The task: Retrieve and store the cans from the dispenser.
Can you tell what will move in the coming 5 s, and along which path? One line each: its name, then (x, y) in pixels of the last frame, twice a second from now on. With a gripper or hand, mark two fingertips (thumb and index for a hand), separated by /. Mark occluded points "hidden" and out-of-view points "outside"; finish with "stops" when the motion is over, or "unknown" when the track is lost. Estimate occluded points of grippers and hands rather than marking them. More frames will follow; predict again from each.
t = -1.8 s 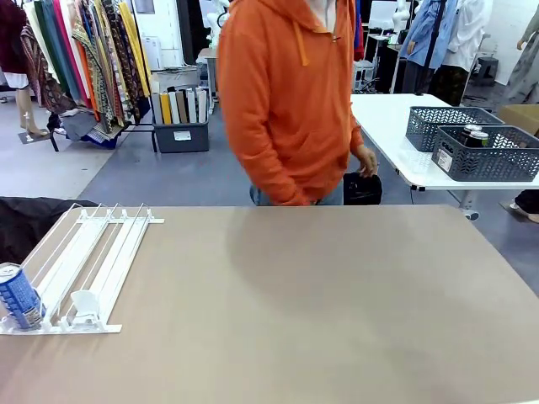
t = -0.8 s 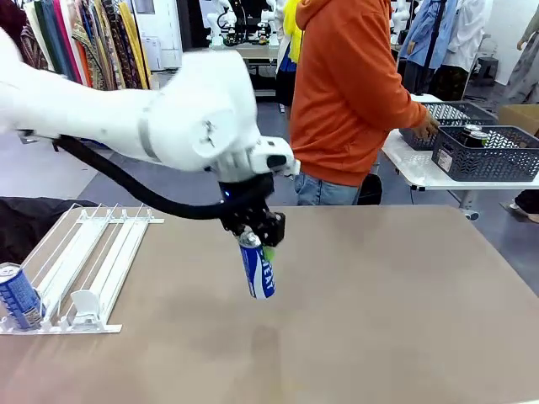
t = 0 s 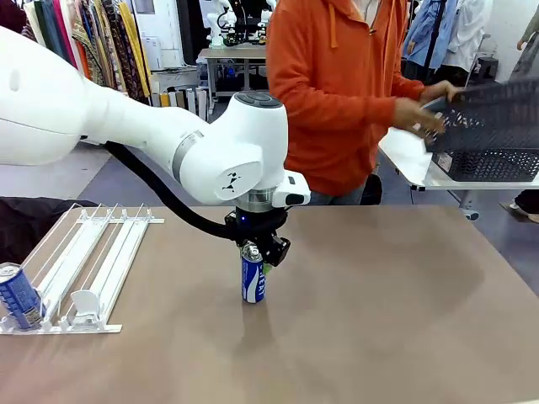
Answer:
blue drink can: (253, 274) (253, 274) (253, 274) (253, 274) (253, 274) (253, 274) (253, 274) (253, 274) (253, 274) (325, 226) (418, 213)
dark gray plastic basket: (488, 116) (463, 193) (443, 255) stops
hand on the left: (440, 116)/(444, 130) (406, 162)/(406, 182) (375, 195)/(372, 221) (336, 189)/(335, 217) (249, 214)/(244, 227) outside outside (248, 191)/(247, 197) (275, 253)/(233, 284) (342, 209)/(328, 230) (431, 196)/(436, 211)
hand on the right: (450, 98)/(463, 93) (445, 155)/(462, 154) (442, 195)/(462, 202) (424, 183)/(442, 203) (332, 212)/(337, 222) (334, 213)/(339, 223) (331, 213)/(336, 223) (334, 215)/(339, 225) (350, 210)/(356, 221) outside outside
robot's left gripper: (266, 270)/(247, 257) (274, 262)/(244, 243) (217, 184)/(183, 176) outside outside outside outside outside (37, 252)/outside (29, 259)/outside (28, 276)/outside

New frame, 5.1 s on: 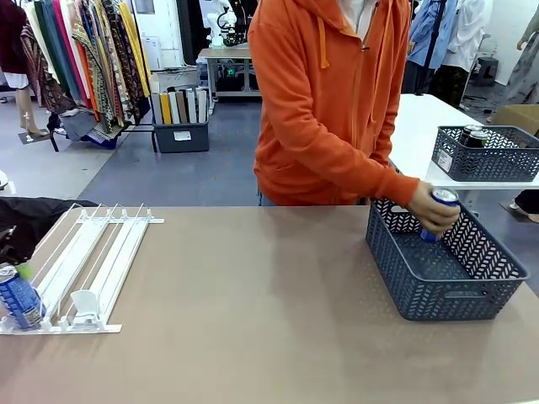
blue drink can: (439, 215) (434, 227) stops
blue drink can: (20, 296) (20, 296) (20, 296) (16, 281) (12, 265) (8, 249) (2, 232) (3, 230) (141, 246) (245, 265) (252, 275)
hand on the left: (451, 197)/(459, 212) (428, 215)/(443, 243) (329, 173)/(327, 183) outside outside outside outside outside outside outside outside
hand on the right: outside outside (352, 213)/(358, 223) outside outside outside (339, 213)/(344, 224) (347, 213)/(352, 223) (353, 212)/(358, 222) (357, 211)/(362, 221) (358, 212)/(363, 222)
robot's left gripper: (26, 276)/outside (28, 283)/outside (30, 284)/outside (25, 289)/outside (24, 286)/outside (0, 231)/outside outside outside (128, 205)/(96, 211) (265, 271)/(240, 265) (269, 277)/(246, 268)

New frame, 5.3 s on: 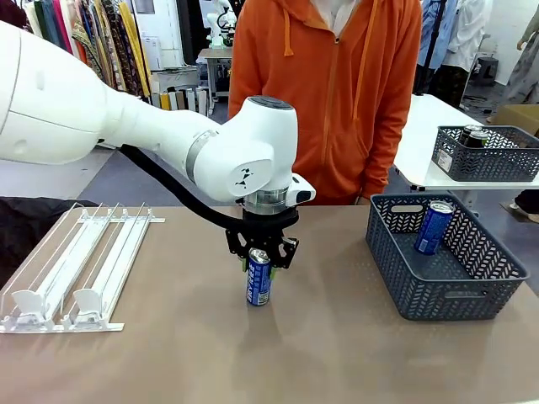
blue drink can: (259, 277) (258, 276) (258, 275) (300, 259) (369, 233) (410, 219) (408, 225) (407, 229) stops
hand on the left: outside outside (279, 219)/(255, 226) (319, 212)/(302, 222) (385, 202)/(381, 216) (402, 193)/(402, 208) (343, 188)/(339, 197) (296, 183)/(288, 189) outside (257, 210)/(252, 221) (343, 192)/(340, 217)
hand on the right: (358, 212)/(363, 222) (355, 213)/(360, 223) (353, 212)/(359, 222) (353, 211)/(358, 221) (353, 210)/(359, 220) (352, 209)/(358, 219) (347, 209)/(353, 219) (342, 209)/(347, 219) (336, 209)/(342, 219) (347, 204)/(355, 208) (423, 193)/(443, 202)
robot's left gripper: (272, 277)/(249, 269) (277, 272)/(247, 263) (255, 203)/(210, 198) (62, 153)/(53, 180) outside outside stops

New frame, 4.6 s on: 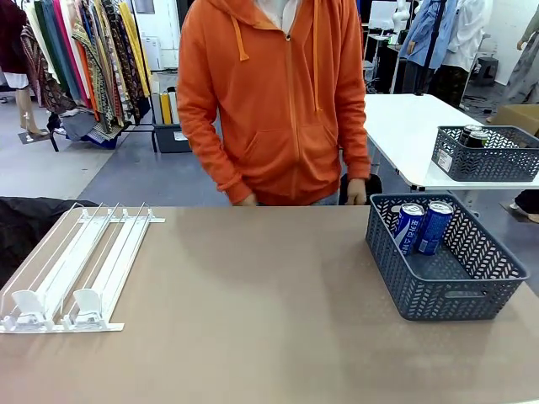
blue drink can: (434, 227) (434, 227) (422, 219) (435, 133) (432, 96) (429, 113) (431, 126) stops
blue drink can: (407, 229) (407, 229) (395, 221) (423, 137) (431, 101) (431, 118) (433, 131) (436, 131) stops
dark gray plastic basket: (445, 256) (445, 256) (428, 242) (452, 142) (453, 100) (447, 116) (449, 129) (451, 129) stops
hand on the left: (257, 210)/(252, 221) (365, 187)/(362, 216) (363, 189)/(366, 220) (414, 124)/(414, 140) (440, 96)/(438, 106) (441, 113)/(439, 121) outside outside outside outside outside
hand on the right: (349, 203)/(358, 205) (441, 190)/(465, 201) (416, 189)/(430, 189) (415, 116)/(430, 113) (404, 85)/(414, 81) outside outside outside (331, 206)/(339, 212) (337, 210)/(343, 219) (339, 209)/(345, 218)

